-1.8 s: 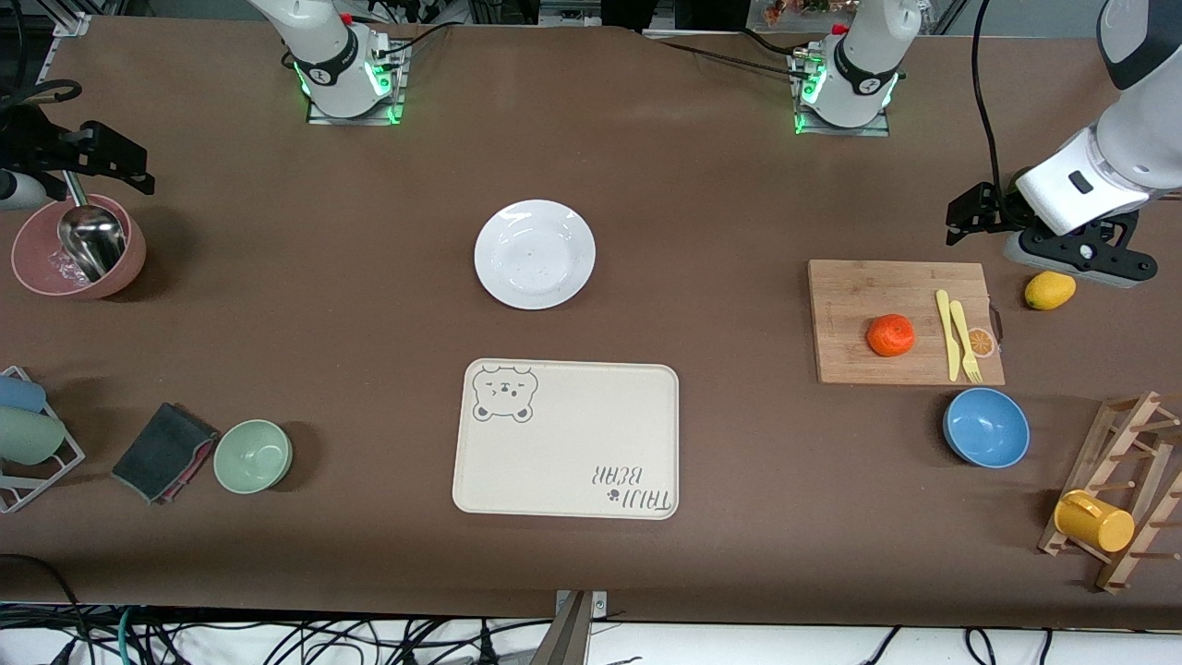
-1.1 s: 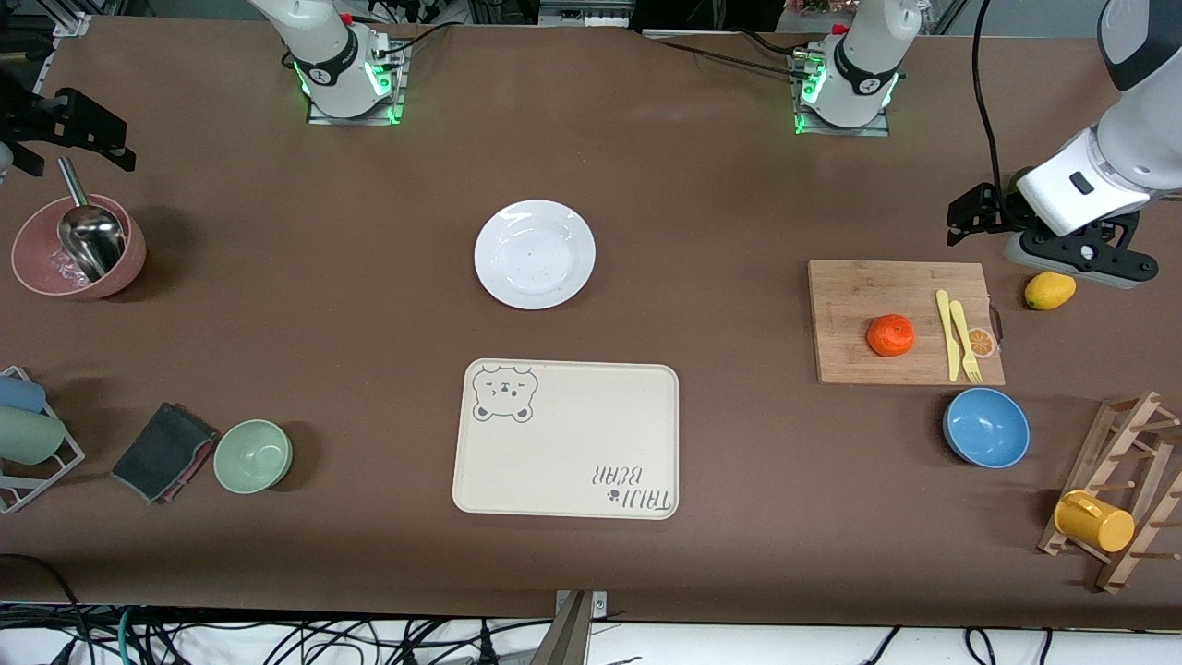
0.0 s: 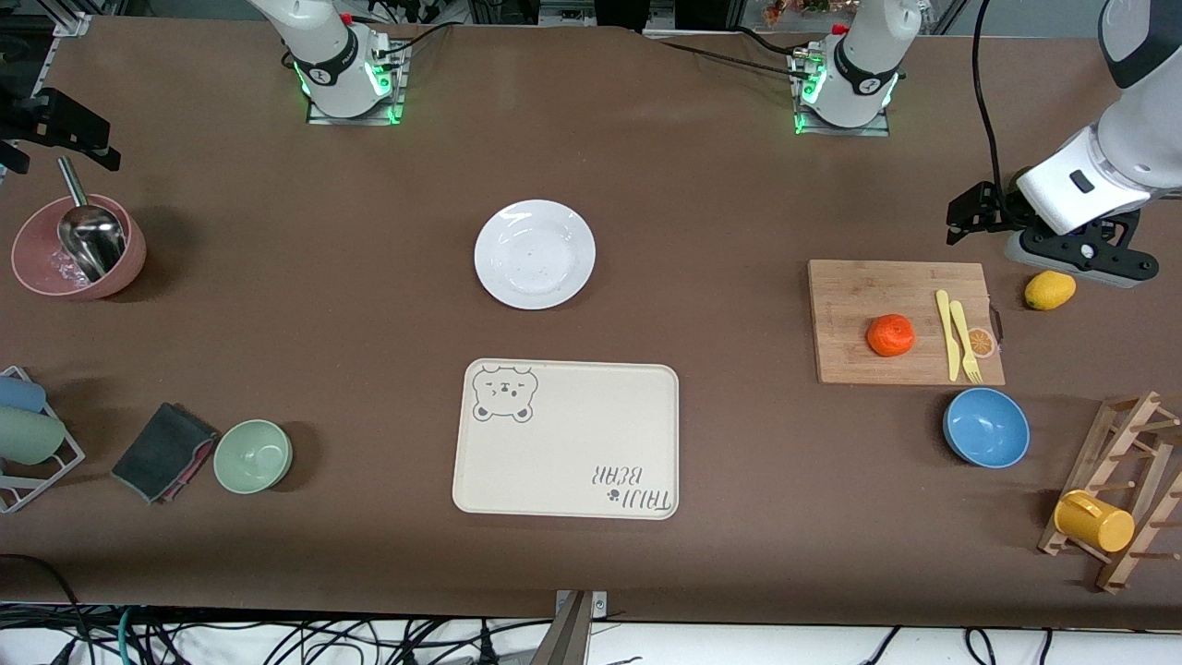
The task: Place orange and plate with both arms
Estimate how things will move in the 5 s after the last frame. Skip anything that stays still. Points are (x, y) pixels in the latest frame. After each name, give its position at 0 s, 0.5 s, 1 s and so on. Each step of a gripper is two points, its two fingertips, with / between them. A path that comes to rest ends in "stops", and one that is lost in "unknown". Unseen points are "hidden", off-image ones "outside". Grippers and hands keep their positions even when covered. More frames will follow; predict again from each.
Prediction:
orange: (890, 334) (890, 334) (890, 334) (890, 334) (890, 334) (890, 334) (890, 334) (889, 333) (812, 305) hidden hidden
robot's left gripper: (952, 238)/(1022, 257) (950, 239)/(1020, 258) (949, 240)/(1019, 258) (925, 262)/(988, 279) (895, 324)/(950, 337) (877, 335)/(927, 345) (871, 341)/(919, 349) (866, 340)/(901, 345) (786, 318)/(824, 320) (624, 264)/(661, 258) (531, 252)/(564, 242)

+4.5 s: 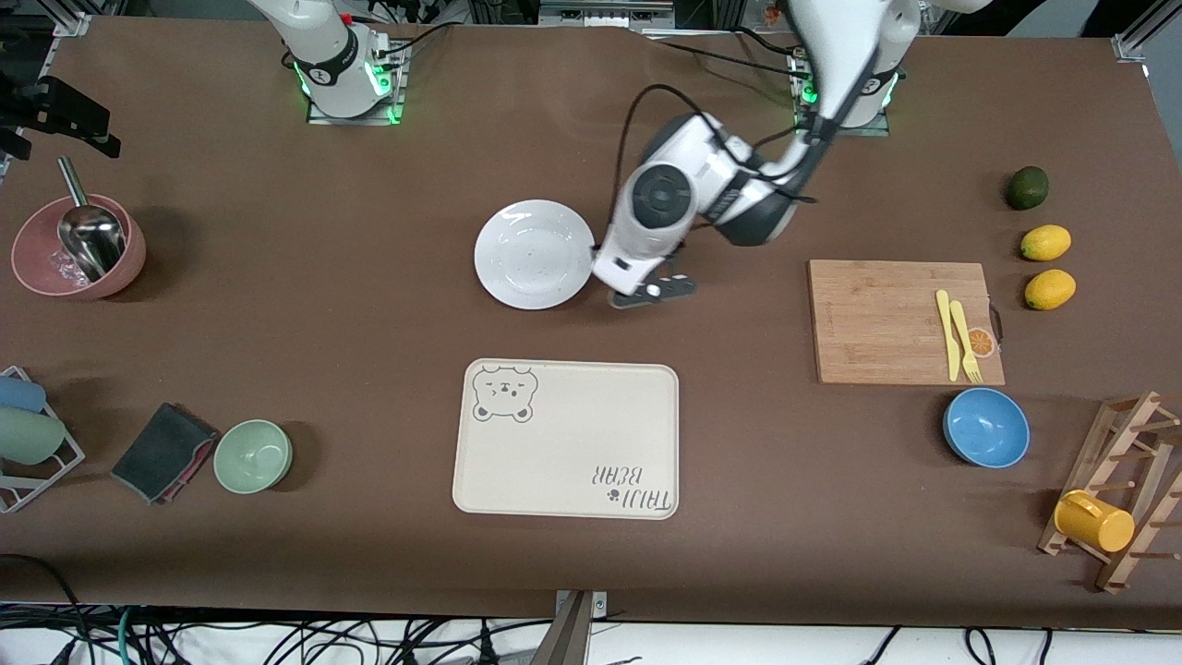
robot's left gripper: (615, 261)/(652, 255) (530, 252)/(563, 242) (522, 264)/(566, 248) (622, 293)/(675, 282) (806, 339)/(862, 341) (919, 345)/(977, 354) (972, 342)/(1040, 351) (986, 288)/(1062, 297) (1014, 253)/(1087, 265) (1003, 238)/(1075, 254) (994, 235)/(1066, 253)
robot's right gripper: (31, 152)/(114, 150) (31, 153)/(113, 152) (49, 160)/(130, 156) (91, 188)/(164, 178) (242, 261)/(288, 242) (346, 269)/(374, 249) (430, 269)/(455, 249) (449, 253)/(471, 233) (470, 248)/(483, 236) stops

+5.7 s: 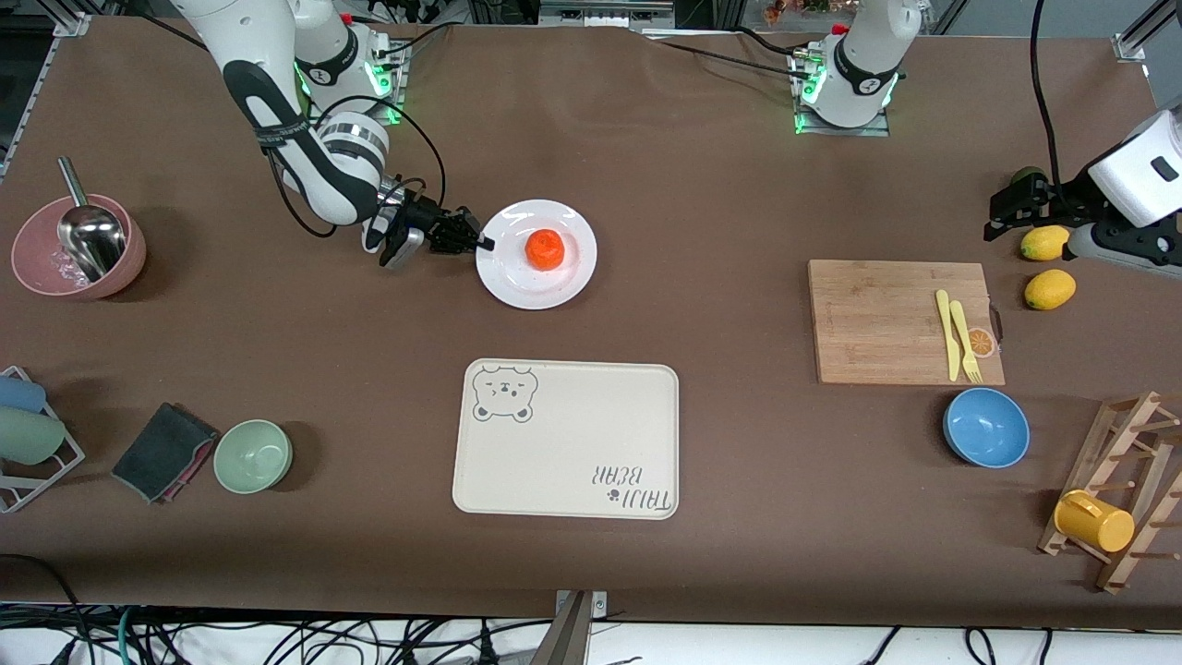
orange: (545, 249) (550, 244) (547, 285) (549, 340) (551, 397) (553, 427) stops
white plate: (536, 253) (541, 251) (536, 292) (536, 347) (537, 402) (539, 433) stops
robot's left gripper: (988, 234)/(1060, 253) (988, 235)/(1060, 253) (987, 235)/(1059, 253) (977, 234)/(1048, 254) (974, 235)/(1044, 255) (971, 237)/(1041, 256) (970, 237)/(1039, 257) (969, 238)/(1038, 257) (959, 237)/(1028, 258) stops
robot's right gripper: (489, 250)/(494, 246) (496, 254)/(497, 252) (490, 283)/(491, 283) (482, 355)/(483, 354) (482, 411)/(483, 411) (493, 420)/(497, 420) (461, 435)/(479, 431) (391, 396)/(422, 383) (234, 282)/(284, 265) (107, 192)/(180, 181) (91, 186)/(168, 177)

